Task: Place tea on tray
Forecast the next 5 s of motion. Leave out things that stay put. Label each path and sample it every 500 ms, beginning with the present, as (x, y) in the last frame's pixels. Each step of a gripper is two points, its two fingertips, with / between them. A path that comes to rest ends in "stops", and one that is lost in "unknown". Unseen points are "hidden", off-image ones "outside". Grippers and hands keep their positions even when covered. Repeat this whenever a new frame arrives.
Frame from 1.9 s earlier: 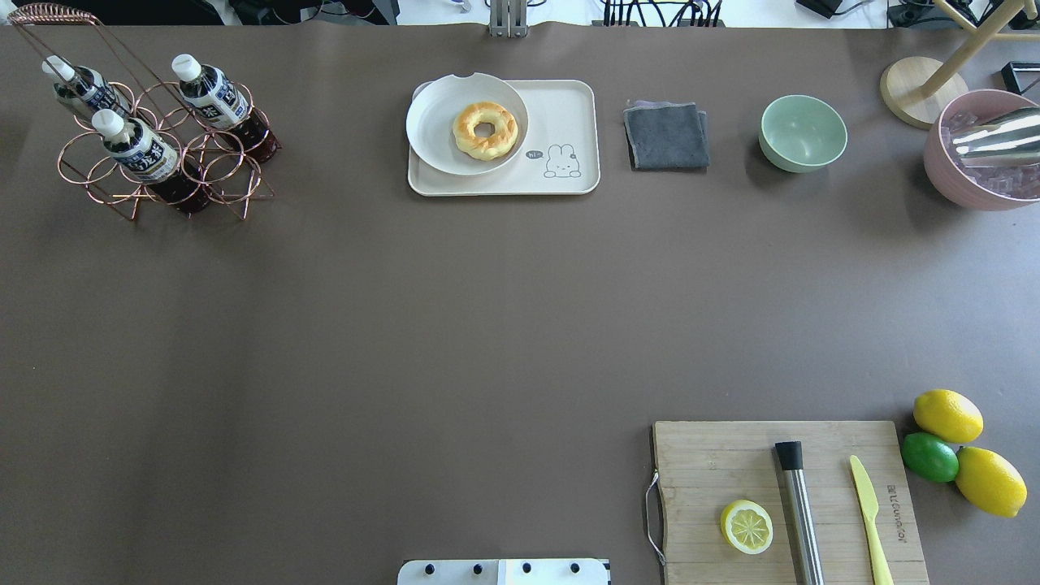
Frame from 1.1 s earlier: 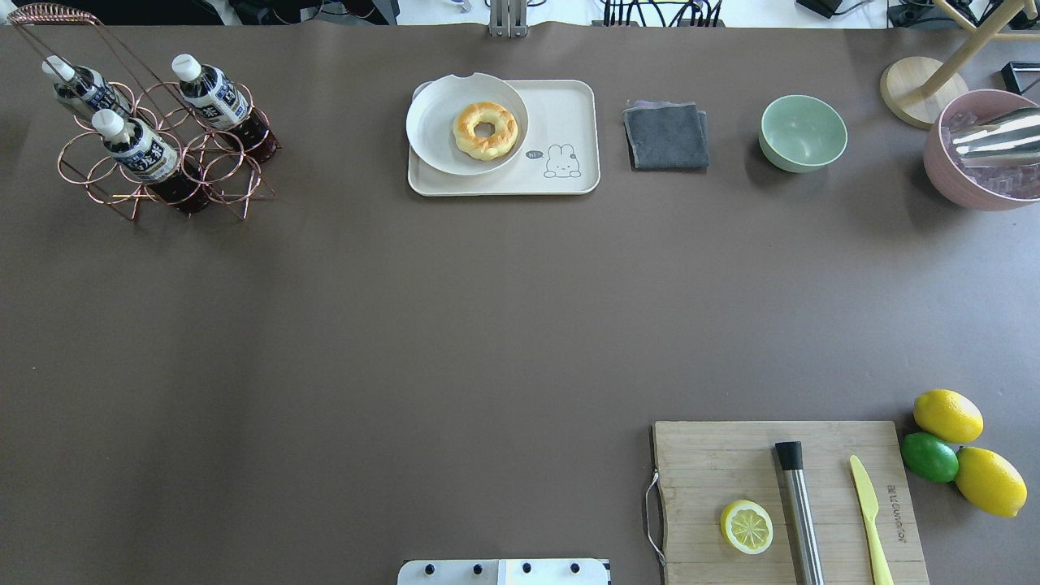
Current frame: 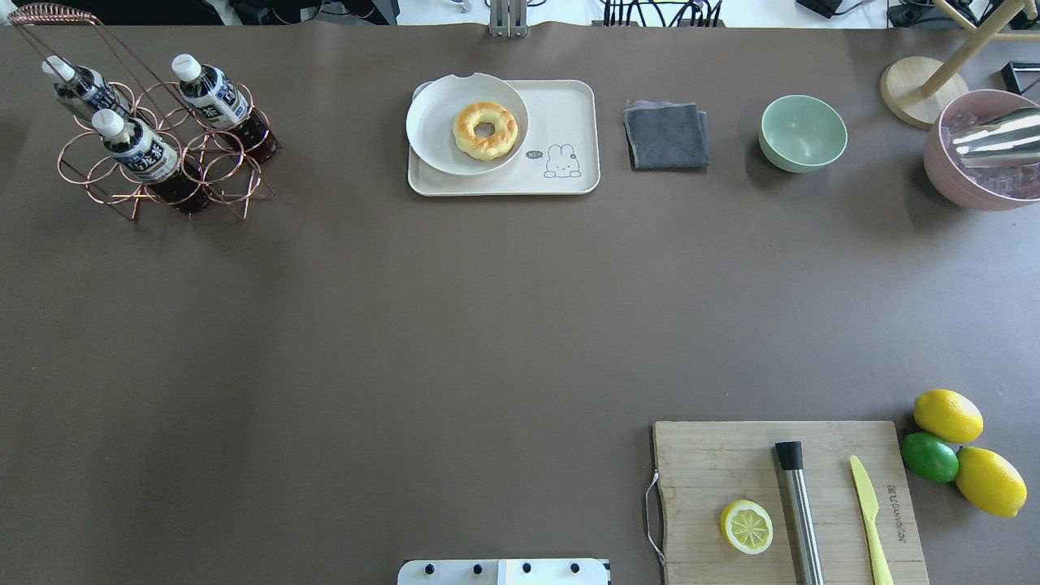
robot's left gripper: outside outside outside outside (25, 86)/(88, 109) (59, 112)/(120, 128) (64, 122)/(119, 129) (75, 114)/(126, 118) (102, 124)/(146, 130) stops

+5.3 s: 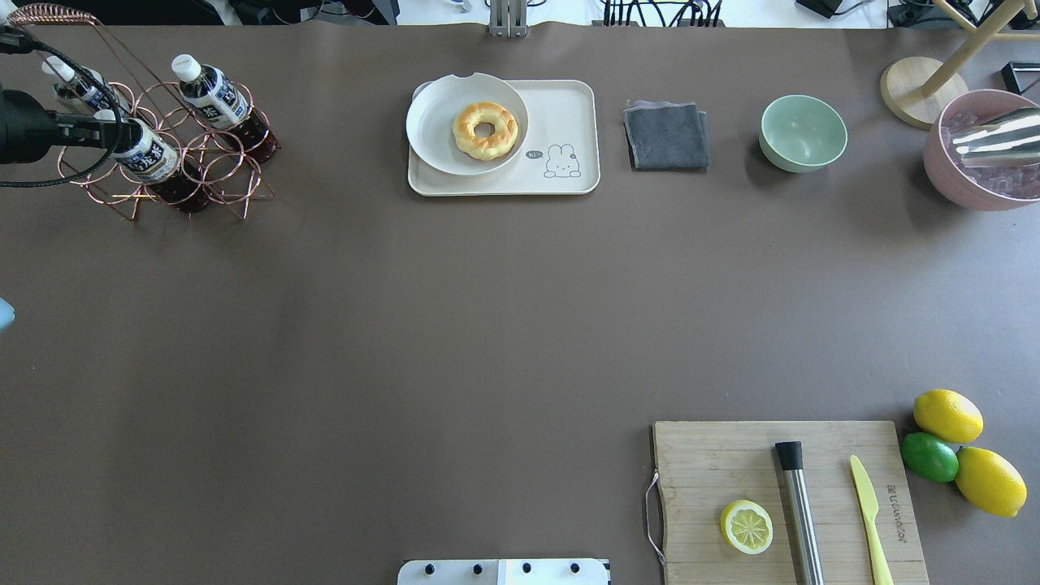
dark tea bottle with white cap: (154, 164) (154, 164) (154, 164) (139, 149) (113, 124) (93, 98) (228, 143) (409, 211) (480, 269) (495, 287) (500, 295)
robot's left gripper: (102, 128)/(141, 134) (93, 121)/(132, 128) (97, 121)/(131, 127) (92, 107)/(115, 111) (49, 68)/(74, 72) (5, 21)/(33, 25) (176, 59)/(202, 65) (387, 145)/(412, 154) (471, 215)/(496, 225) (493, 250)/(517, 261) (494, 253)/(518, 263)

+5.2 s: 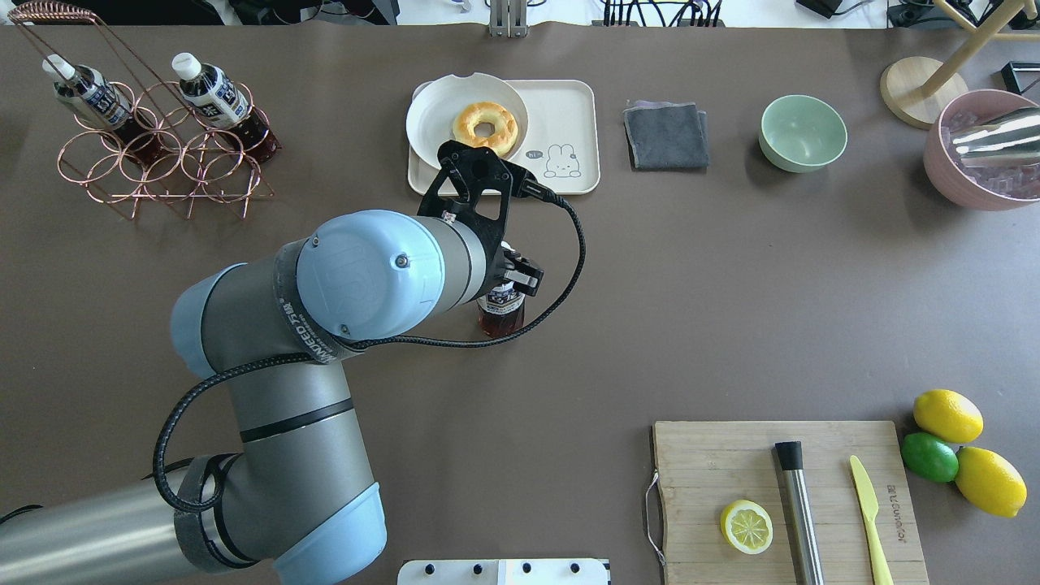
robot's left gripper: (491, 250)/(517, 261) (473, 237)/(525, 259) (363, 186)/(434, 210) (139, 154)/(208, 183) outside outside outside outside stops
robot's right gripper: outside outside outside (1018, 174)/outside (742, 144)/(805, 150) (550, 193)/(629, 202) (492, 248)/(571, 254) (466, 276)/(542, 280) (467, 271)/(535, 275) (461, 265)/(523, 268) (470, 264)/(525, 267)

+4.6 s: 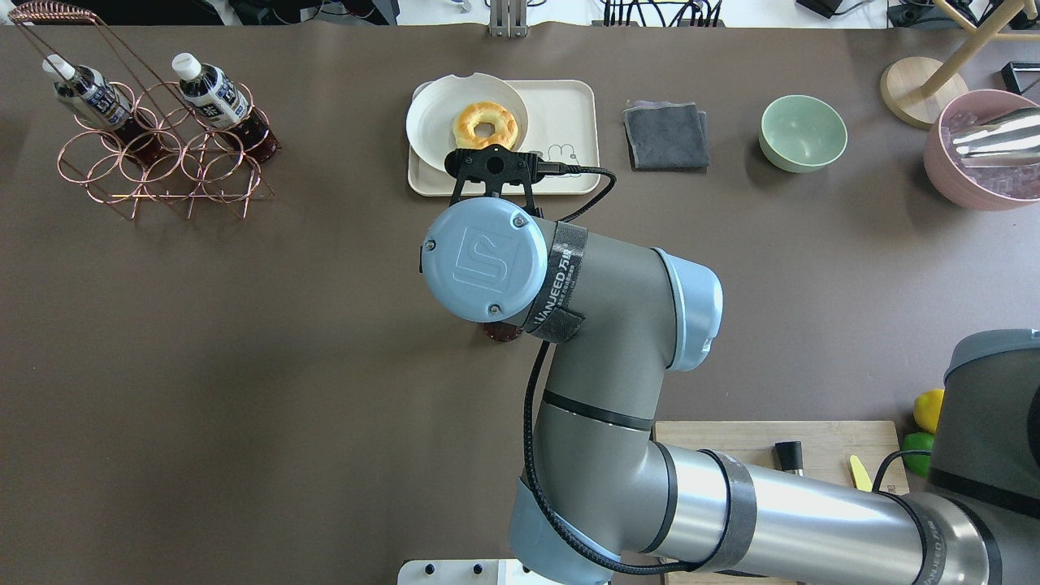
dark tea bottle with white cap: (502, 297) (502, 297) (502, 297) (511, 272) (540, 209) (569, 151) (569, 134) (569, 118) stops
robot's right gripper: (463, 265)/(522, 268) (471, 264)/(525, 266) (477, 261)/(522, 263) (489, 238)/(516, 240) (531, 155)/(559, 156) (566, 88)/(592, 89) (572, 60)/(596, 62) (571, 59)/(594, 61) (570, 60)/(592, 62) (559, 58)/(597, 61) (542, 34)/(609, 42)

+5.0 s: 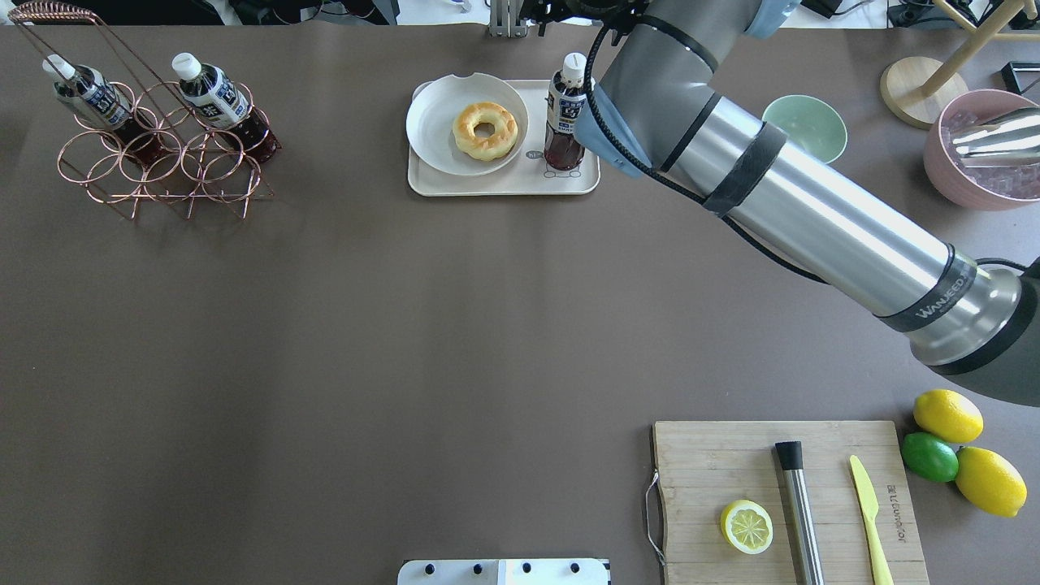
robot's right gripper: (544, 31)/(611, 39) outside (874, 69)/(937, 76) outside outside outside outside outside stops

